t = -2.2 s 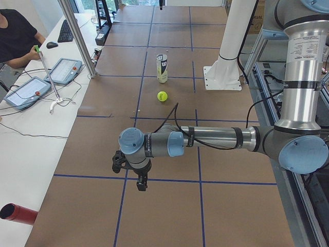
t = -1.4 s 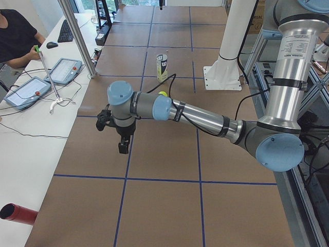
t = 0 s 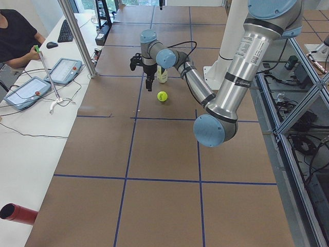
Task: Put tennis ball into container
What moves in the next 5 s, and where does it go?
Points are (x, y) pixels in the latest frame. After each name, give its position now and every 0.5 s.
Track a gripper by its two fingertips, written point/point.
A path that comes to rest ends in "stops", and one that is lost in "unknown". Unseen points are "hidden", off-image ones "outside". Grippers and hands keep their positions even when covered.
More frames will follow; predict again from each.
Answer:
yellow tennis ball: (162, 96) (162, 96) (162, 96) (162, 96) (162, 96) (162, 95) (160, 90) (157, 85) (158, 75) (160, 60) (161, 54)
robot's left gripper: (151, 91)/(154, 81) (159, 95)/(159, 85) (161, 99)/(162, 89) (164, 101)/(165, 91) (164, 101)/(165, 92) (163, 101)/(163, 92) (162, 101)/(162, 92) (158, 95)/(159, 89) (157, 78)/(157, 72) (160, 61)/(159, 55) (164, 56)/(162, 50)

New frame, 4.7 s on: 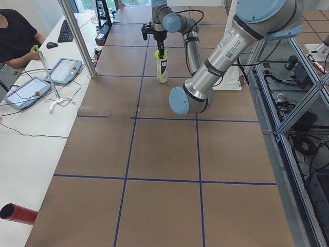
robot's left gripper: (163, 57)/(162, 51) (163, 57)/(162, 51) (161, 58)/(160, 52) (161, 58)/(160, 51) (163, 57)/(161, 48) (158, 65)/(159, 55) (135, 93)/(140, 82) (128, 132)/(135, 119) (138, 174)/(143, 157) (141, 181)/(145, 162) (141, 181)/(145, 162)

